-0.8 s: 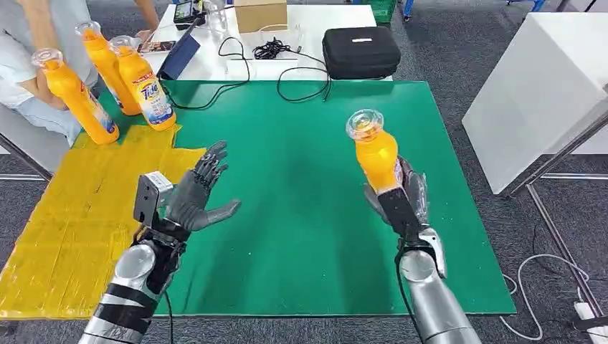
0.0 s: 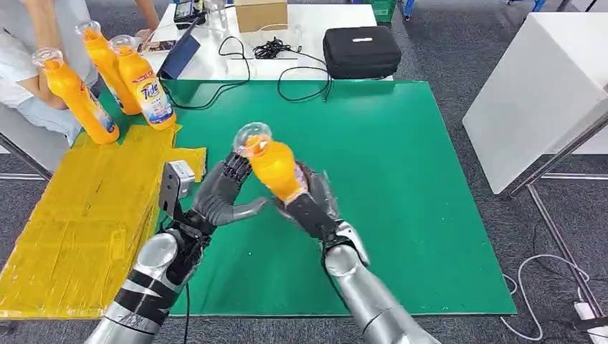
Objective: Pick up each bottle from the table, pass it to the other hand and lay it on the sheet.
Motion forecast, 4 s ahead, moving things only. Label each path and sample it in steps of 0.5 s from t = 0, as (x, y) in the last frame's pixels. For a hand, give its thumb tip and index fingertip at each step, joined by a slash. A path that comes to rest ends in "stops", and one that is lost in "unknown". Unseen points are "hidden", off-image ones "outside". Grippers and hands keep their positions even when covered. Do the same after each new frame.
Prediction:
orange detergent bottle: (275, 168) (260, 175) (244, 182) (227, 186) (210, 179) (151, 168) (129, 175) (126, 193) (135, 190)
left robot hand: (267, 201)/(248, 150) (262, 201)/(246, 155) (256, 201)/(245, 159) (249, 198)/(239, 160) (233, 179)/(216, 147) (185, 177)/(178, 138) (164, 188)/(168, 153) (159, 205)/(166, 175) (159, 207)/(168, 173)
right robot hand: (277, 202)/(295, 163) (263, 208)/(281, 170) (250, 214)/(266, 177) (240, 219)/(259, 178) (250, 220)/(278, 157) (308, 207)/(357, 137) (322, 209)/(371, 137) (323, 212)/(370, 139) (321, 214)/(367, 142)

